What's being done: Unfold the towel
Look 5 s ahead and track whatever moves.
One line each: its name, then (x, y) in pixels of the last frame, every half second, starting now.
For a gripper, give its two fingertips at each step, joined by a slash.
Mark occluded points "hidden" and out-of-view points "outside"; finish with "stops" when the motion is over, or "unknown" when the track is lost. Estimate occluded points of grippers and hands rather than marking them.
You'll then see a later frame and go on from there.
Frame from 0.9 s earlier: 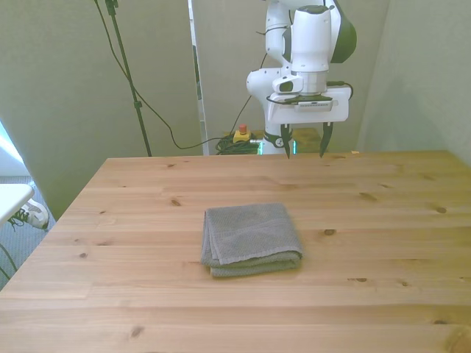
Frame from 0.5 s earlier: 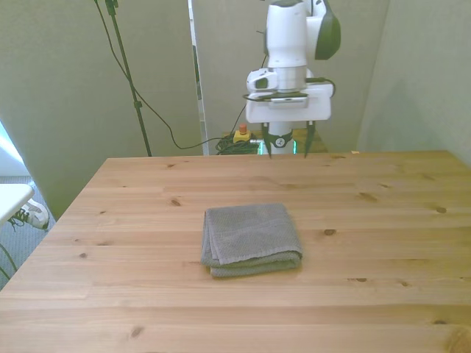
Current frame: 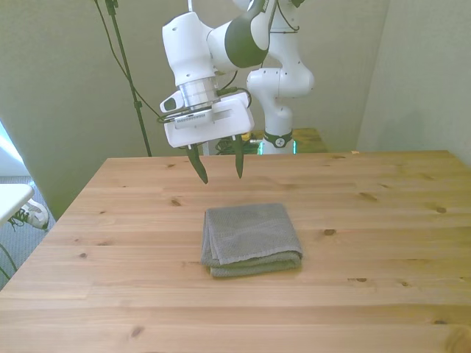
gray towel: (251, 239) (251, 239) (251, 239) (251, 238) (251, 238) (264, 236) (287, 235) (309, 233) (312, 234) (310, 236) (309, 237)
gripper: (206, 178)/(237, 174) (194, 192)/(223, 188) (210, 215)/(239, 210) (214, 217)/(241, 212) (219, 212)/(235, 208) (226, 207)/(229, 206) (261, 197)/(262, 197) (347, 184)/(347, 184) (355, 191)/(355, 191) (354, 165)/(360, 159) (310, 157)/(333, 149)

